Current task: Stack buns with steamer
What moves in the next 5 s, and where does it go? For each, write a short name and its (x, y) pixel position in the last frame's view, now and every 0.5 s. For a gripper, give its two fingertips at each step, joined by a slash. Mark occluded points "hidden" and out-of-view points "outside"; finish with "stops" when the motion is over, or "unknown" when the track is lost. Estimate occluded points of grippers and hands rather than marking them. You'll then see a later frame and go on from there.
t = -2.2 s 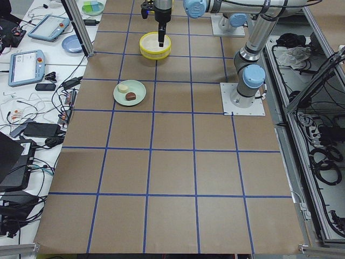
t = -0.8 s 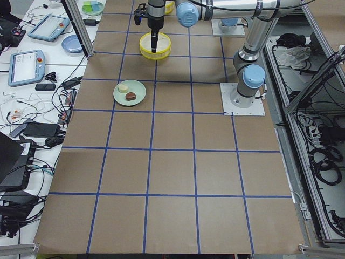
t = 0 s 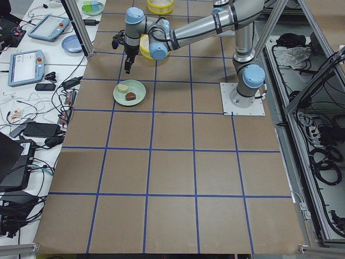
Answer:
pale yellow bun: (123, 89) (123, 89) (123, 89) (122, 86) (119, 80) (125, 64) (133, 46) (142, 41) (150, 44) stops
robot's left gripper: (129, 73)/(132, 63) (122, 86)/(128, 75) (121, 91)/(126, 81) (123, 93)/(126, 86) (121, 85)/(121, 83) (122, 59)/(122, 58) (133, 43)/(133, 42) (146, 43)/(145, 42) (153, 48)/(152, 44) (156, 50)/(154, 40) (154, 49)/(152, 39)
robot's right gripper: outside outside outside (163, 1)/outside (163, 0)/outside outside outside outside outside outside outside

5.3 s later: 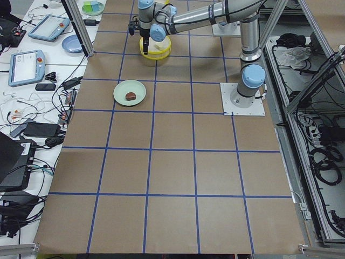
brown bun: (130, 97) (130, 97) (130, 97) (130, 97) (130, 97) (130, 97) (129, 95) (129, 86) (129, 72) (134, 57) (144, 39)
yellow steamer tier: hidden (152, 12) (154, 23) (156, 33) (155, 34) (155, 36) stops
robot's left gripper: (146, 55)/(147, 45) (135, 76)/(137, 65) (129, 91)/(131, 80) (129, 102)/(129, 90) (131, 101)/(129, 89) (132, 101)/(131, 93) (131, 98)/(130, 96) (127, 93)/(127, 91) (126, 80)/(126, 79) (132, 59)/(132, 58) (143, 40)/(143, 39)
robot's right gripper: outside (155, 4)/(155, 4) (158, 18)/(158, 17) (161, 24)/(162, 23) (160, 26)/(160, 25) (159, 28)/(160, 27) (159, 29)/(159, 29) (159, 31)/(160, 28) (155, 24)/(158, 17) (159, 1)/outside outside

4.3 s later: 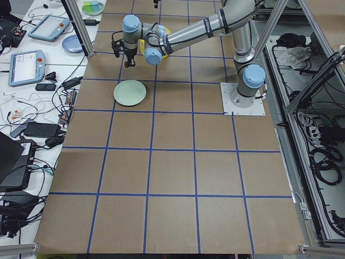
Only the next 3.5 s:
brown bun: (129, 64) (140, 46) (148, 34) (150, 36) stops
robot's left gripper: (130, 67)/(129, 66) (138, 47)/(137, 46) (151, 36)/(150, 35) (156, 40)/(152, 33) (153, 39)/(149, 27) (145, 48)/(145, 37) (147, 52)/(147, 41) (155, 49)/(155, 39)
robot's right gripper: (156, 10)/(159, 4) outside outside stops

